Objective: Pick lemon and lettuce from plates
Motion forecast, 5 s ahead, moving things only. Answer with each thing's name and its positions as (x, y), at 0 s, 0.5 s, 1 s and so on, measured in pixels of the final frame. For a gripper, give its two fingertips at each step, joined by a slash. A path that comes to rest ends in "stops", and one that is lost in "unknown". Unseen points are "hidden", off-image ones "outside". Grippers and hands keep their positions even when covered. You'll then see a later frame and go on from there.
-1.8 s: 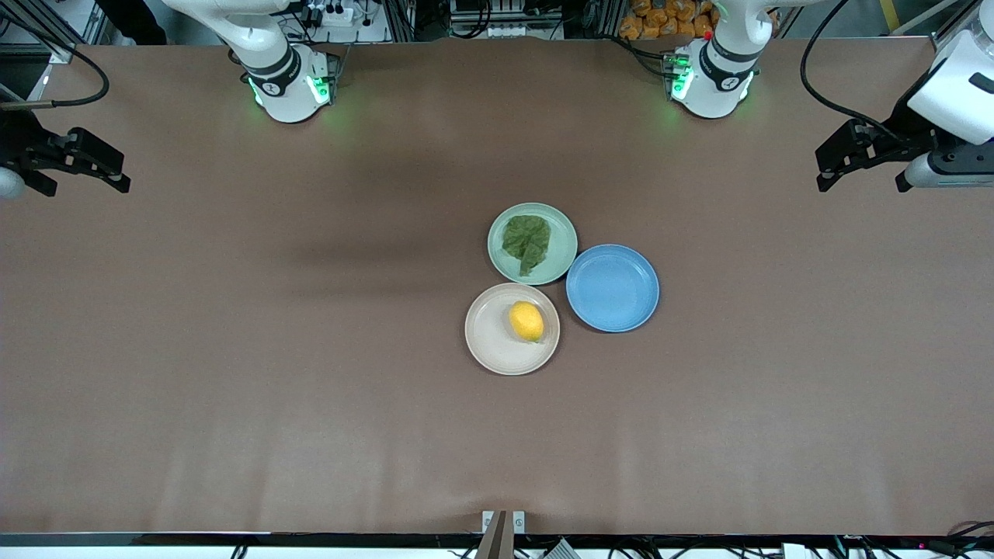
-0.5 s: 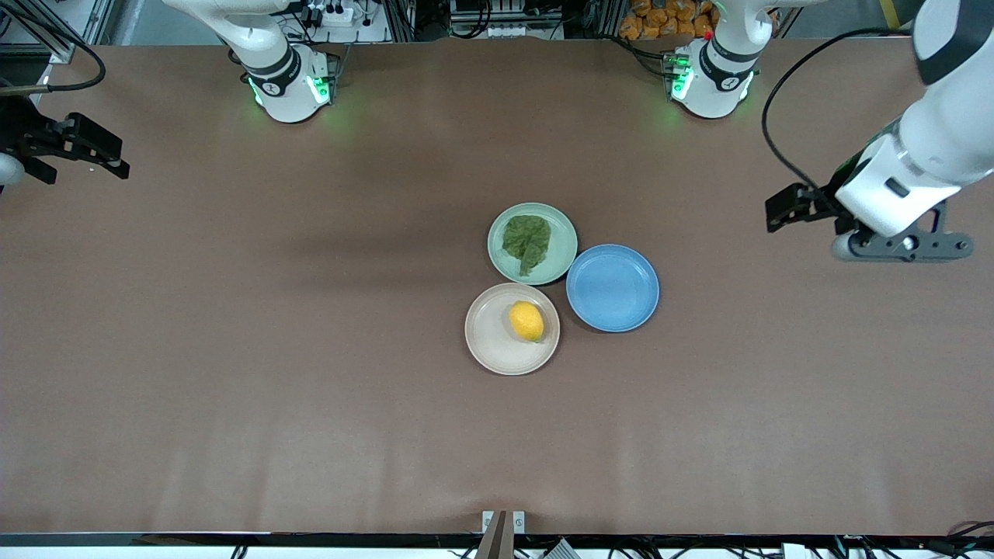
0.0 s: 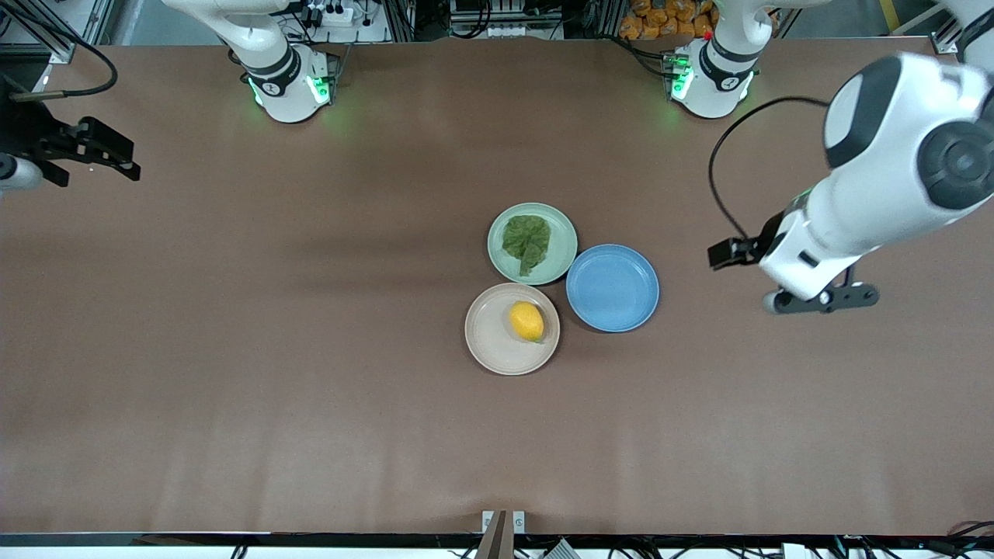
yellow lemon: (527, 321) (527, 321) (527, 321) (527, 321) (527, 321) (527, 321) (527, 321) (529, 327) (551, 338) (599, 346) (650, 348)
green lettuce leaf: (527, 242) (527, 242) (527, 242) (527, 242) (527, 242) (527, 242) (527, 242) (527, 242) (527, 244) (520, 248) (506, 253)
robot's left gripper: (717, 265)/(772, 260) (682, 303)/(732, 292) (610, 359)/(649, 338) (560, 369)/(595, 348) (528, 352)/(564, 334) (516, 342)/(551, 326) (508, 336)/(543, 320) (516, 339)/(539, 328) (539, 353)/(563, 339) (584, 364)/(609, 349) (646, 368)/(672, 355)
robot's right gripper: (72, 181)/(137, 175) (160, 184)/(222, 183) (249, 178)/(306, 178) (360, 180)/(411, 185) (455, 198)/(497, 209) (485, 219)/(522, 233) (494, 228)/(527, 242) (506, 235)/(534, 249) (511, 244)/(534, 256) (524, 255)/(524, 256) (505, 259)/(506, 260)

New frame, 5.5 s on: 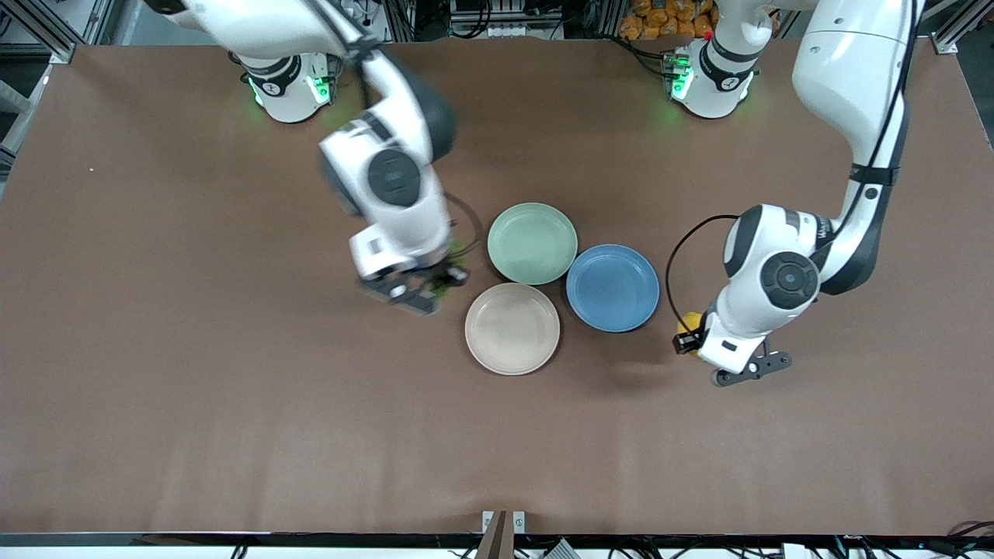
yellow lemon: (699, 332) (736, 326) (722, 318) stops
green lettuce leaf: (444, 272) (312, 308) (236, 320) (254, 334) (264, 341) stops
robot's left gripper: (683, 350)/(712, 341) (730, 342)/(759, 336) (709, 330)/(737, 325) (708, 325)/(736, 322) (708, 328)/(748, 322) (703, 326)/(744, 317) (724, 291)/(769, 281) (732, 263)/(777, 253) (760, 262)/(814, 258) (814, 221)/(878, 217) (829, 186)/(898, 186)
robot's right gripper: (437, 282)/(438, 282) (296, 321)/(298, 322) (232, 330)/(233, 330) (247, 343)/(248, 343) (236, 344)/(252, 349) (182, 316)/(229, 327) (120, 251)/(179, 263) (74, 216)/(139, 220) (54, 209)/(120, 212) (58, 204)/(124, 206) (62, 202)/(128, 205)

